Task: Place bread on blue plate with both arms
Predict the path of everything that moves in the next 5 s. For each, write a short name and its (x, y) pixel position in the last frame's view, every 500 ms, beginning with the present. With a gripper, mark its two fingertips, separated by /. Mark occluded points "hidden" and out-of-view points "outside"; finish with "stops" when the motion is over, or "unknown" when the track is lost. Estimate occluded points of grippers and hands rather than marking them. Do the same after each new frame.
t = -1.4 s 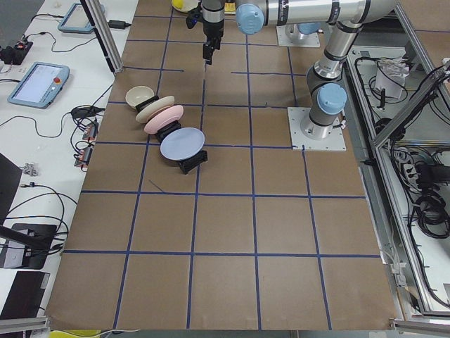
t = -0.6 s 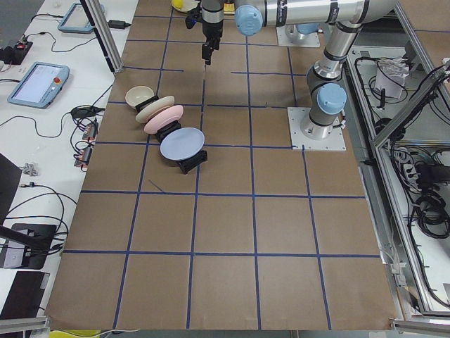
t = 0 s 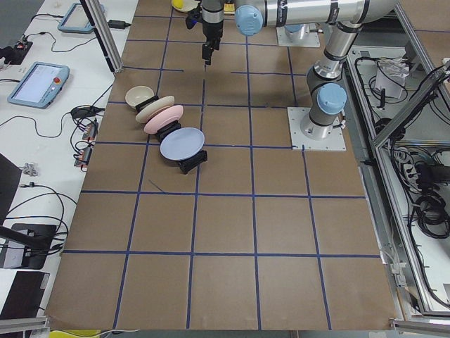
left gripper: (207, 65)/(210, 61) (207, 65)/(210, 61) (207, 65)/(210, 61) (207, 65)/(210, 61) (207, 65)/(210, 61) (206, 64)/(209, 61) (199, 74)/(202, 70) (189, 102)/(193, 97) (173, 132)/(177, 126) (159, 153)/(163, 147) (152, 161)/(156, 155)

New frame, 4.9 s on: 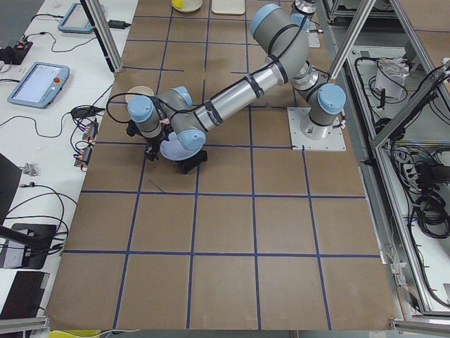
blue plate: (182, 144) (182, 143) (181, 142) (182, 138) (191, 113) (201, 87) (208, 65) (211, 53) (215, 45) (218, 51) (221, 57)
left gripper: (151, 161)/(155, 155) (153, 161)/(157, 156) (155, 161)/(159, 156) (159, 157)/(162, 153) (175, 130)/(177, 127) (190, 103)/(191, 101) (203, 80)/(204, 77) (210, 65)/(211, 62) (213, 57)/(213, 54) (204, 66)/(204, 63) (195, 76)/(196, 71)

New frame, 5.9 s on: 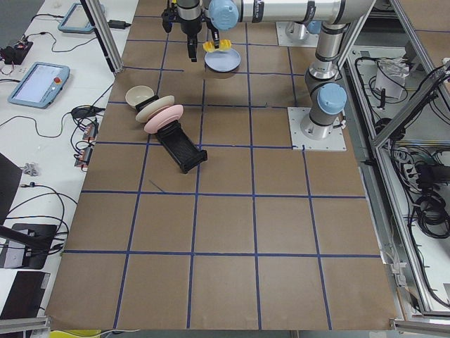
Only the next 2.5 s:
left gripper: (193, 62)/(193, 58) (201, 62)/(201, 58) (210, 62)/(210, 58) (216, 63)/(216, 58) stops

